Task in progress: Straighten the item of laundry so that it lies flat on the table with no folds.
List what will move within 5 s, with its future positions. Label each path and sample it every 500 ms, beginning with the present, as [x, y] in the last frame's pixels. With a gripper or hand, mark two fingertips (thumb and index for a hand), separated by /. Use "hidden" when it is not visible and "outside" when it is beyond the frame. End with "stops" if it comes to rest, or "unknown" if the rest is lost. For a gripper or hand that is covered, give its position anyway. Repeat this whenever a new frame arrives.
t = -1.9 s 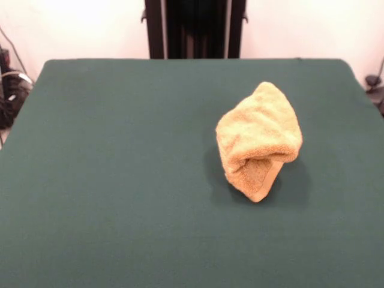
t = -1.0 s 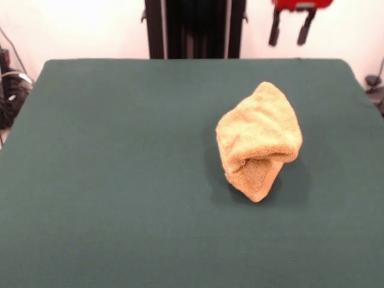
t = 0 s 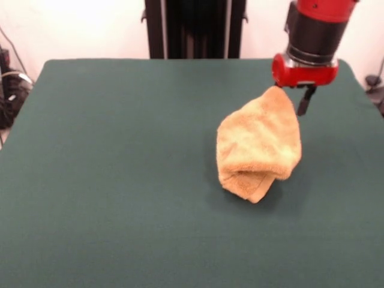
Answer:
red gripper with black fingers: [272, 115]/[301, 114] [295, 117]/[324, 116] [319, 114]/[350, 113] [341, 127]/[371, 125] [342, 145]/[369, 143] [339, 142]/[365, 141] [365, 139]/[381, 137] outside outside outside outside

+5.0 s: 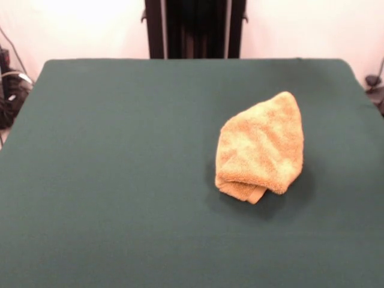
human hand: outside outside outside outside outside outside outside [329, 216]/[340, 203] [331, 165]/[340, 151] [346, 144]/[355, 128] outside

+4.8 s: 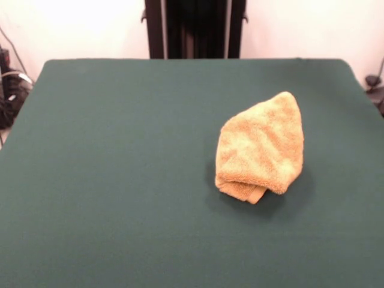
human hand: outside outside outside outside outside [373, 259]/[383, 237] outside outside outside [329, 154]/[383, 123] outside

